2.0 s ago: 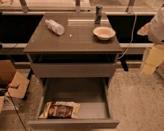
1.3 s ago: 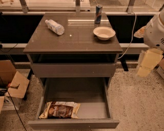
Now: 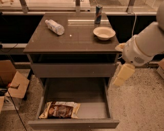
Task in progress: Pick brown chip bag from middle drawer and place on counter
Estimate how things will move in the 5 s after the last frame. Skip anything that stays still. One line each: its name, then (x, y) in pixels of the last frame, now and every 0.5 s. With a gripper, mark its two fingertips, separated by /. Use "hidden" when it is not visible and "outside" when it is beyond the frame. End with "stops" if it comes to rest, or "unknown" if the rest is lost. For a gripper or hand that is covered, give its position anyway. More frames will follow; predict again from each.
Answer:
robot gripper: (114, 86)/(116, 48) (99, 91)/(102, 55) (85, 95)/(91, 62) (79, 99)/(85, 69) (76, 100)/(82, 71) (72, 102)/(78, 74) (70, 103)/(76, 78) (69, 104)/(75, 79) (66, 107)/(73, 83) (64, 109)/(71, 88) (63, 111)/(70, 92)

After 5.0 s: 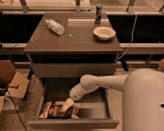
brown chip bag: (61, 111) (61, 111) (61, 111) (61, 110) (60, 110) (63, 104) (66, 97) (68, 91) (68, 80) (68, 66) (68, 47)
robot gripper: (63, 111)/(70, 92) (61, 113)/(69, 97) (60, 115)/(68, 100) (61, 113)/(66, 105) (62, 112)/(66, 106) (65, 106)/(69, 98) (68, 100)/(73, 91) (69, 94)/(73, 84) (69, 84)/(73, 72) (69, 70)/(74, 58) (70, 51)/(76, 40)

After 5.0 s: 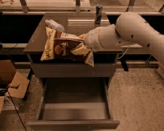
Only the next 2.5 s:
brown chip bag: (68, 47) (69, 40) (70, 37) stops
robot gripper: (70, 51)/(76, 40) (72, 44)/(78, 34) (71, 41)/(78, 32) (71, 40)/(78, 32) (71, 41)/(78, 32) (71, 42)/(78, 31)

